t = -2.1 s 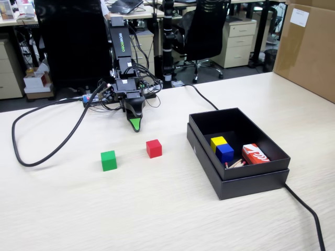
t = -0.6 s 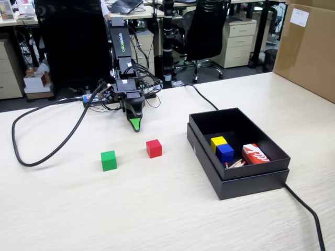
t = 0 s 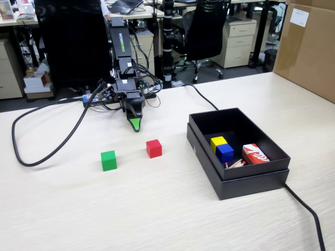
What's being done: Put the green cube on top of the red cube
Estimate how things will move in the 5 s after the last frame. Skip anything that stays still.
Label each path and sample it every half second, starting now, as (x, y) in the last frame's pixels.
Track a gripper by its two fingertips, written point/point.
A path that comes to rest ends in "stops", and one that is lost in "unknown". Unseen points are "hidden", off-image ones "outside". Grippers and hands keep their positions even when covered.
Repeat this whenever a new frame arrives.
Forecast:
green cube: (109, 161) (109, 161) (109, 161) (109, 161) (109, 161) (109, 161) (109, 161) (116, 154) (133, 137) (151, 120) (152, 129)
black robot gripper: (137, 131)/(139, 116) (137, 131)/(139, 116) (132, 122)/(134, 119) (117, 117)/(117, 119) (106, 139)/(104, 148) (107, 154)/(106, 165) (109, 160)/(109, 170) (115, 154)/(116, 163) (132, 138)/(135, 145) (150, 121)/(153, 128) (151, 131)/(154, 137)

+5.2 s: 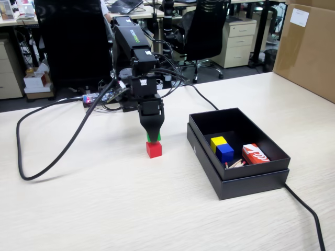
black robot gripper: (152, 135)/(154, 141) (151, 137)/(153, 143) (152, 138)/(154, 144) (152, 138)/(154, 145) (152, 139)/(154, 145) (152, 139)/(155, 147) (148, 132)/(152, 136) (141, 120)/(147, 117) (138, 124)/(143, 116) (137, 131)/(140, 119) (137, 130)/(140, 117)

